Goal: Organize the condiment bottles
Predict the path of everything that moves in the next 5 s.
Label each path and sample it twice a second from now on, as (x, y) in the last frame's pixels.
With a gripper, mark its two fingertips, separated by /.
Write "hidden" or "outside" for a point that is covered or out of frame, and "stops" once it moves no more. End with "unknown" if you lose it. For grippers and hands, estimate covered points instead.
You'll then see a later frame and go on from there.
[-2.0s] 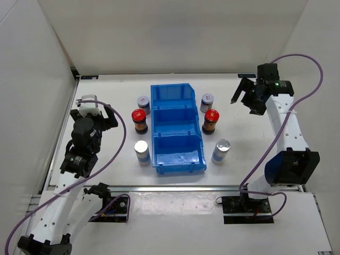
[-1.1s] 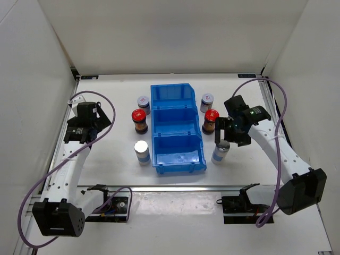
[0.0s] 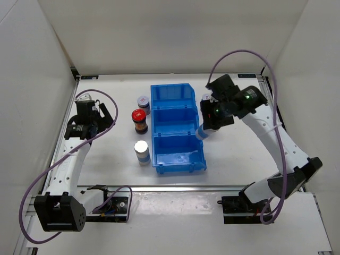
silver-capped blue-label bottle: (207, 129) (196, 144) (193, 148) stops
silver-capped blue-label bottle: (142, 152) (142, 152) (142, 152) (142, 152) (141, 149) (138, 139) (160, 113) (165, 142) (162, 149) (163, 148) (163, 146)
robot's left gripper: (94, 130)/(111, 122) (103, 126)/(119, 121) (116, 123)/(133, 123) (132, 135)/(147, 140) (138, 142)/(151, 147) (133, 128)/(146, 132) (157, 99)/(170, 105) (161, 134)/(172, 140) (162, 136)/(172, 142) (158, 126)/(174, 135) (142, 98)/(160, 104)
robot's right gripper: (204, 128)/(218, 125) (192, 142)/(203, 137) (187, 148)/(203, 139) (188, 136)/(206, 128) (192, 140)/(211, 131) (197, 139)/(215, 131) (204, 137)/(223, 132) (206, 137)/(225, 132) (206, 137)/(226, 132) (203, 124)/(223, 120) (202, 116)/(220, 115)

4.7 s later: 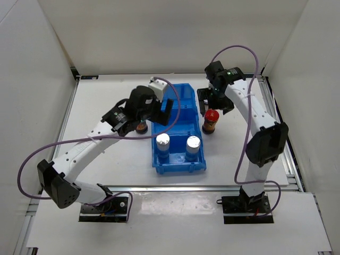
red-lidded sauce jar: (210, 122) (210, 121) (209, 118) (209, 118) (210, 118) (211, 112) (204, 110) (189, 118) (189, 121) stops
robot's left gripper: (153, 107)/(170, 115) (140, 101)/(158, 107) (132, 103)/(150, 108) (132, 106)/(150, 110) (131, 106)/(149, 110) (130, 107)/(148, 112) (129, 109)/(147, 112) (128, 109)/(146, 111) (126, 113)/(145, 116) (128, 116)/(146, 119) (129, 115)/(145, 115)
robot's right gripper: (203, 116)/(223, 113) (202, 120)/(221, 119) (212, 120)/(215, 120) (206, 113)/(225, 112) (205, 117)/(218, 117) (207, 118)/(220, 118) (198, 104)/(212, 103) (184, 119)/(197, 116) (183, 121)/(200, 118) (189, 104)/(208, 102) (190, 104)/(209, 102)

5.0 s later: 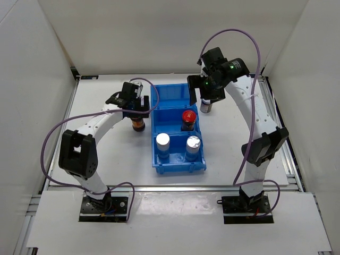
red-lidded sauce jar: (138, 119) (141, 117) (141, 102) (160, 109) (166, 118) stops
small white-lidded jar: (207, 103) (207, 103) (207, 103) (207, 103) (207, 103) (207, 103) (207, 103) (207, 91) (193, 91) (188, 98) (188, 98)
robot's left gripper: (130, 115)/(146, 115) (134, 112)/(147, 113) (129, 99)/(143, 100) (156, 102)/(169, 106) (160, 113)/(172, 117) (151, 96)/(168, 100) (138, 94)/(156, 97) (132, 98)/(150, 101) (129, 98)/(147, 100) stops
robot's right gripper: (191, 104)/(210, 102) (195, 105)/(214, 104) (195, 109)/(213, 108) (195, 111)/(213, 111) (201, 108)/(220, 108) (202, 94)/(220, 97) (201, 102)/(213, 104) (205, 93)/(216, 95) (188, 86)/(198, 88) (184, 99)/(194, 100) (188, 88)/(204, 91)

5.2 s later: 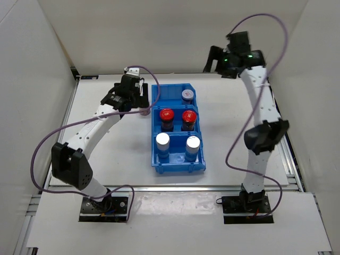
robot's left gripper: (125, 101)/(143, 101) (133, 99)/(148, 98) (132, 96)/(146, 94) (135, 100)/(148, 98) (137, 100)/(149, 99) (133, 101)/(146, 100) (132, 102)/(146, 100) (132, 101)/(146, 100) (135, 100)/(149, 100) (135, 98)/(146, 97) (134, 50)/(146, 50)
robot's right gripper: (203, 72)/(220, 76) (209, 85)/(226, 90) (222, 85)/(239, 92) (219, 86)/(236, 93) (219, 86)/(236, 93) (218, 89)/(235, 96) (218, 91)/(234, 98) stops

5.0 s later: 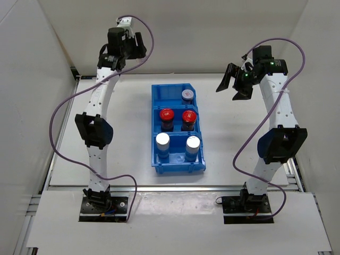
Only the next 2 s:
small white-lidded jar: hidden (168, 90) (166, 97) (171, 97) (171, 97)
robot's left gripper: (134, 50)/(146, 50) (163, 84)/(173, 84) (162, 92)/(172, 92) (160, 80)/(174, 80) (130, 101)/(148, 106)
robot's right gripper: (217, 91)/(232, 98) (217, 94)/(232, 102) (220, 94)/(237, 101) (224, 95)/(241, 102) (231, 102)/(248, 111)

